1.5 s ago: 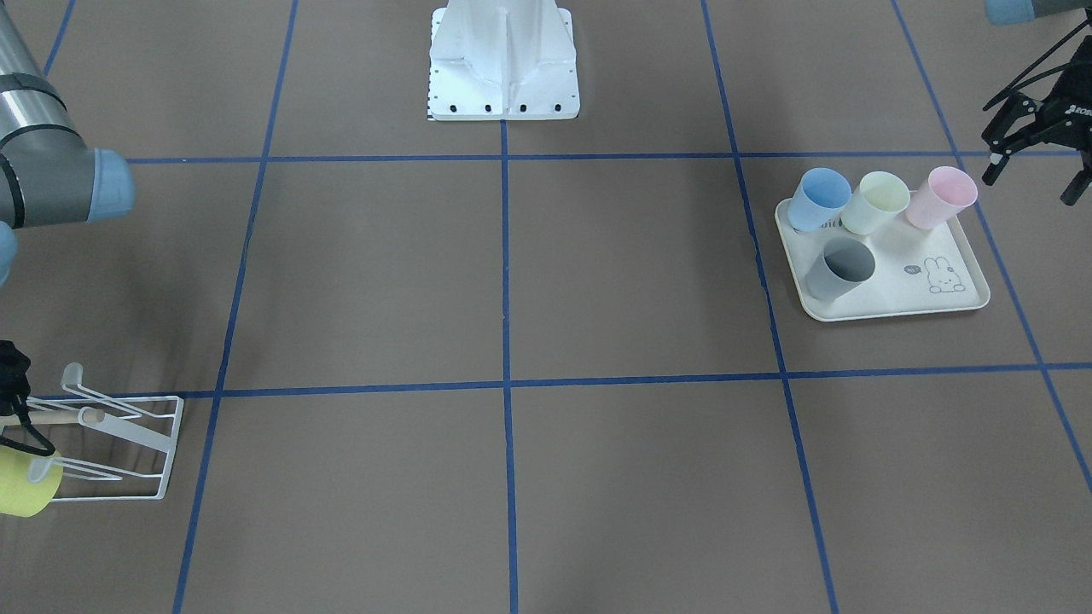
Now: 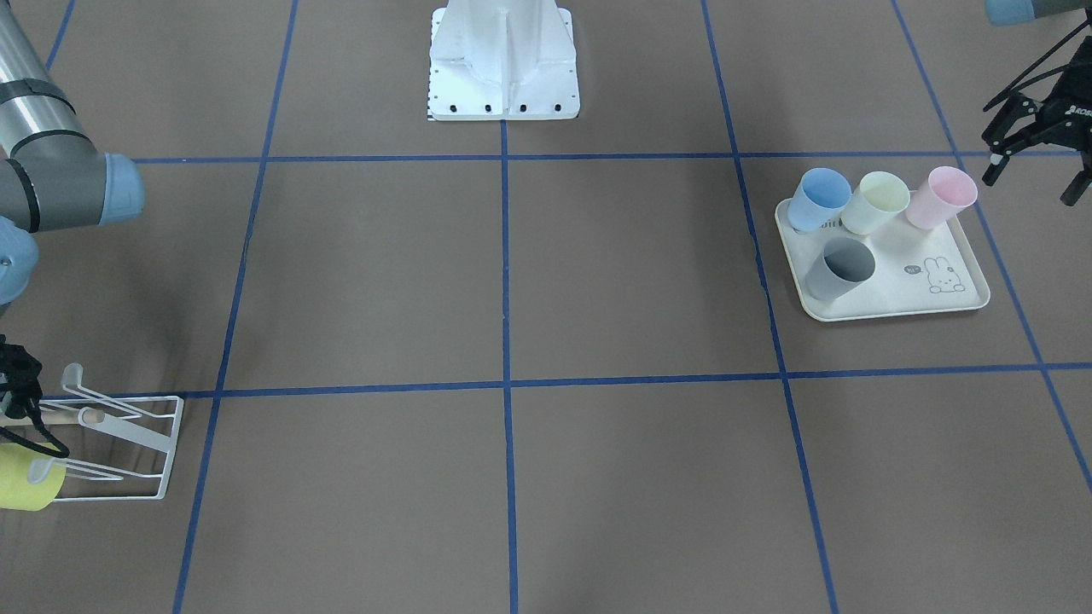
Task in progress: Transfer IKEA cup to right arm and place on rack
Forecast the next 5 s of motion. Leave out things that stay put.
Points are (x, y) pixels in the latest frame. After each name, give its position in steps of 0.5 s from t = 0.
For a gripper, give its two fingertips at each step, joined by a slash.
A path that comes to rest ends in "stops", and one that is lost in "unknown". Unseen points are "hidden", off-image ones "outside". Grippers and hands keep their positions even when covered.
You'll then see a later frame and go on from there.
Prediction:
robot's left gripper: (1063, 203)/(990, 185) (1063, 203)/(989, 184) (1063, 202)/(989, 184) (1056, 199)/(984, 179) (1052, 195)/(983, 176) (1042, 201)/(974, 181) (977, 230)/(916, 214) (915, 264)/(860, 255) (889, 277)/(852, 272) (871, 273)/(869, 272) (869, 258)/(868, 258)
robot's right gripper: outside outside outside outside (36, 382)/(5, 443) (179, 306)/(127, 363) (314, 243)/(265, 296) (371, 224)/(324, 274) (375, 223)/(328, 273) (378, 223)/(331, 272) (403, 216)/(362, 265)

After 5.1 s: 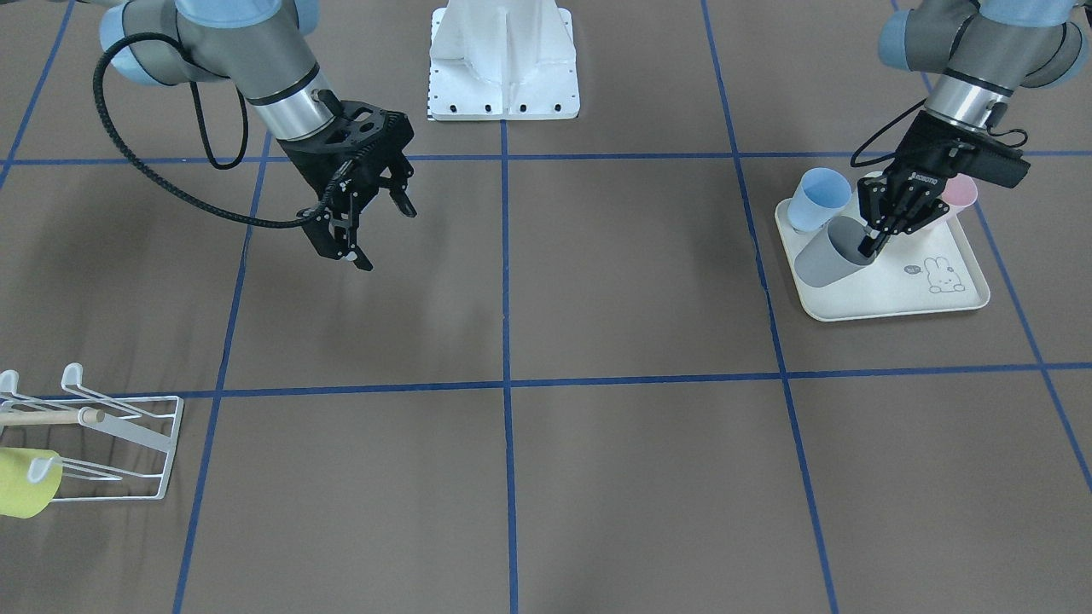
grey cup: (831, 254) (748, 214) (665, 174) (592, 142) (565, 145) (550, 149) (548, 155) (546, 160) (542, 169) stops
robot's left gripper: (866, 255)/(865, 255) (812, 216)/(811, 215) (699, 175)/(698, 174) (625, 153)/(624, 152) (590, 152)/(589, 151) (581, 159)/(580, 159) (577, 164)/(576, 163) (578, 171)/(577, 170) (574, 180)/(573, 179) (572, 182)/(571, 181) (586, 189)/(566, 175)
robot's right gripper: (409, 217)/(369, 265) (452, 212)/(419, 260) (488, 194)/(463, 243) (503, 183)/(483, 232) (518, 170)/(499, 220) (531, 163)/(512, 212) (536, 157)/(518, 207) (539, 154)/(521, 204) (540, 154)/(522, 203) (541, 161)/(526, 201) (541, 164)/(528, 200)

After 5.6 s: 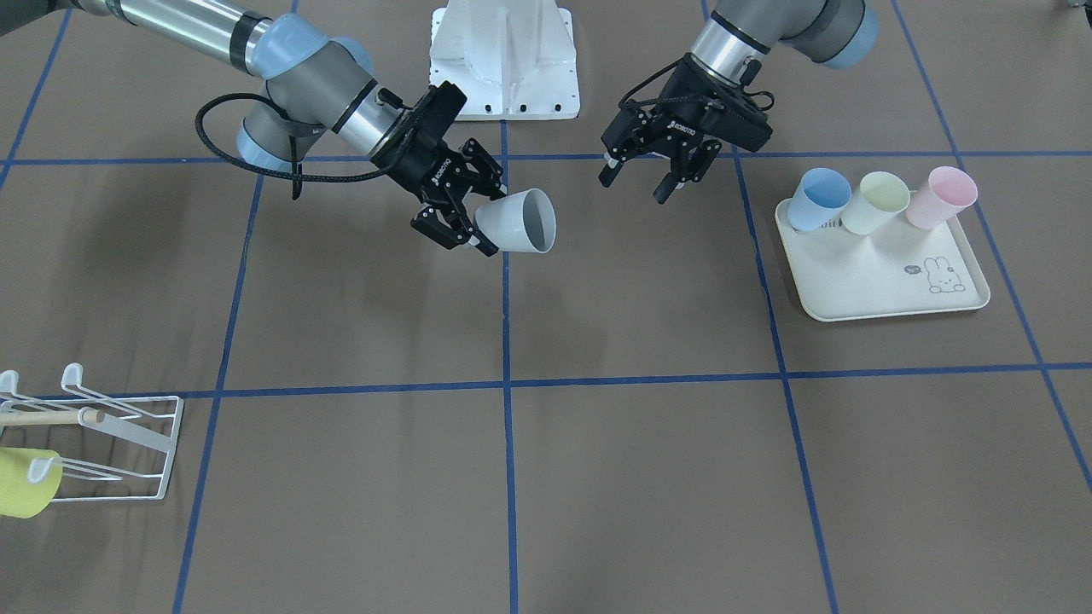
grey cup: (515, 222) (437, 251) (325, 289) (157, 344) (53, 387) (0, 432) (2, 464) (14, 466) (30, 460) (58, 461) (77, 465)
robot's left gripper: (654, 200)/(605, 182) (745, 189)/(684, 180) (866, 176)/(795, 161) (922, 157)/(847, 135) stops
robot's right gripper: (516, 212)/(497, 248) (465, 224)/(440, 256) (321, 274)/(291, 305) (117, 328)/(92, 367) outside outside outside outside outside (3, 423)/outside (44, 425)/(36, 490)

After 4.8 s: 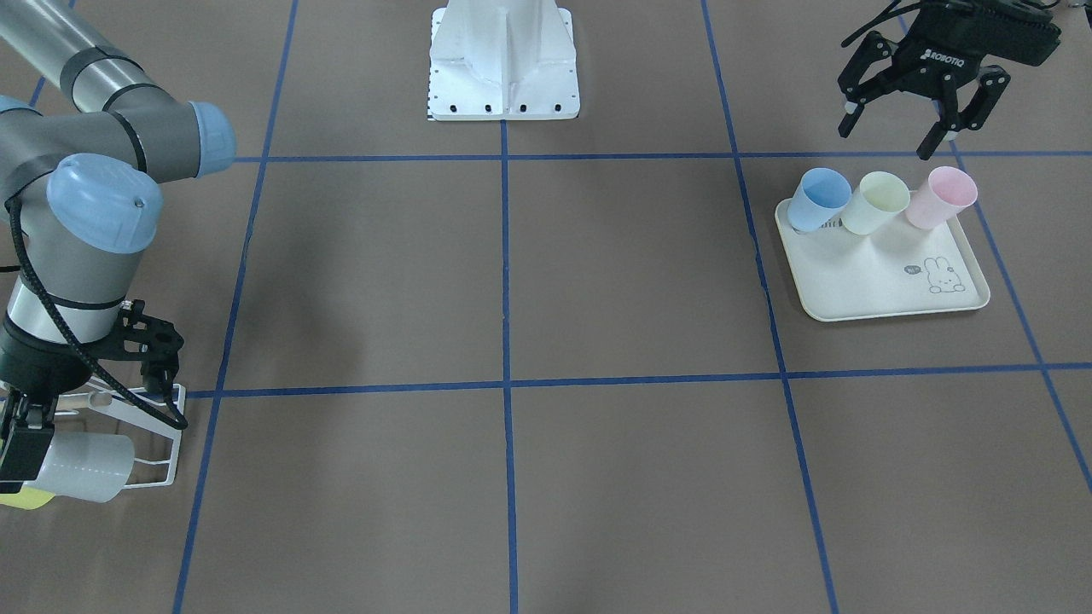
pale cream cup: (875, 203) (875, 203) (875, 203) (875, 203) (875, 203) (875, 203) (876, 202) (889, 195) (902, 187) (914, 179) (816, 142)
robot's left gripper: (919, 156)/(846, 135) (918, 157)/(845, 136) (921, 172)/(849, 154) (949, 184)/(880, 170) (971, 182)/(907, 169) (963, 200)/(904, 187) (939, 203)/(883, 188) (913, 208)/(890, 202) (895, 199)/(894, 198) (948, 183)/(946, 182) (911, 140)/(909, 139)
robot's right gripper: (15, 421)/(8, 485) (114, 412)/(92, 477) (293, 324)/(243, 376) (442, 250)/(391, 294) (482, 221)/(434, 262) (489, 215)/(442, 256) (491, 213)/(445, 254) (493, 212)/(447, 252) (495, 210)/(450, 250) (500, 210)/(455, 249) (539, 194)/(500, 235)

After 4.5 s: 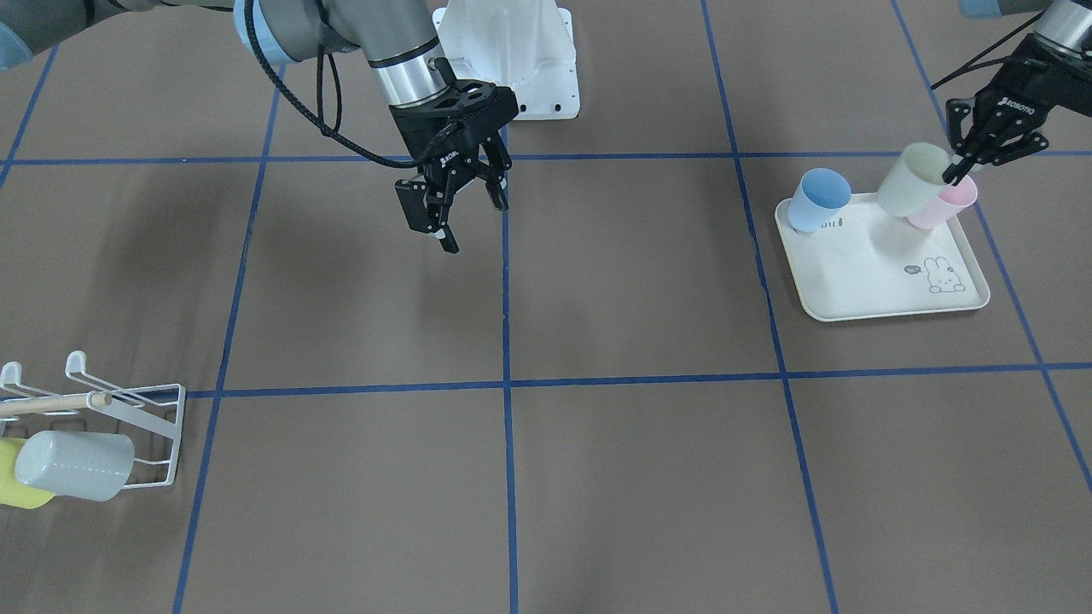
pale cream cup: (915, 179) (815, 142) (715, 105) (654, 110) (606, 130) (581, 141) (580, 143) (580, 145) stops
robot's left gripper: (948, 182)/(946, 182) (910, 139)/(908, 139) (774, 106)/(772, 105) (638, 127)/(637, 126) (620, 146)/(618, 145) (616, 147)/(614, 146) (615, 150)/(614, 150) (615, 152)/(613, 151) (614, 154)/(613, 153) stops
robot's right gripper: (500, 210)/(455, 248) (540, 194)/(501, 235) (570, 177)/(540, 223) (576, 160)/(553, 207) (579, 144)/(557, 192) stops

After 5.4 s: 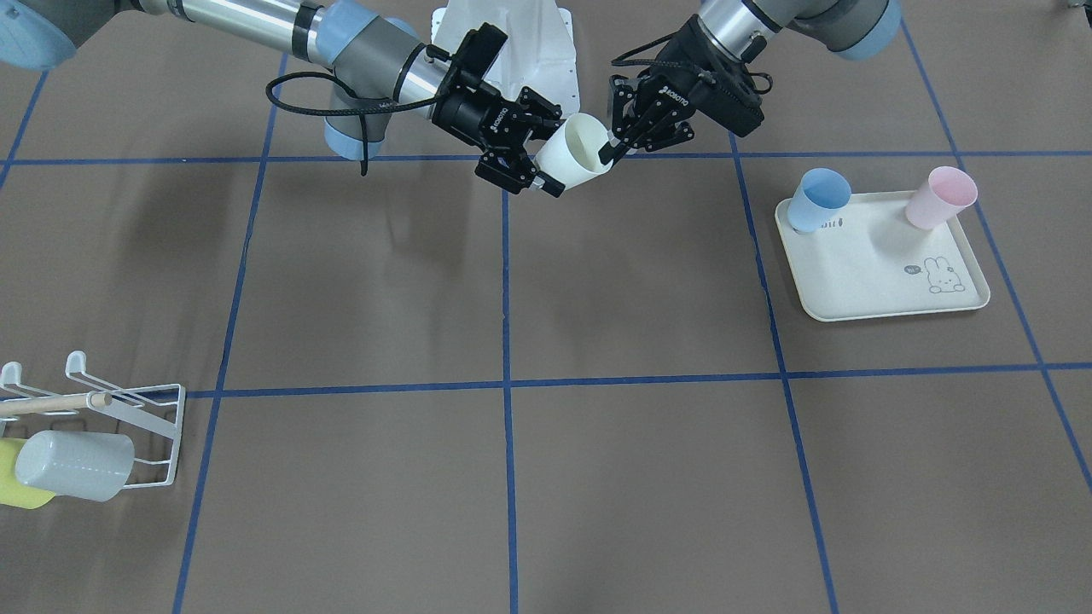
pale cream cup: (573, 152) (563, 172) (552, 192) (472, 209) (313, 222) (155, 236) (47, 259) (27, 300) (7, 341) (3, 355) (2, 363)
robot's left gripper: (606, 160)/(605, 160) (616, 164)/(596, 153) (672, 177)/(621, 150) (803, 198)/(746, 176) (972, 199)/(901, 181) (992, 195)/(920, 176) stops
robot's right gripper: (580, 152)/(562, 189) (581, 156)/(563, 190) (561, 192)/(542, 224) (510, 209)/(485, 236) (357, 226)/(321, 248) (155, 220)/(120, 248) outside outside outside outside outside

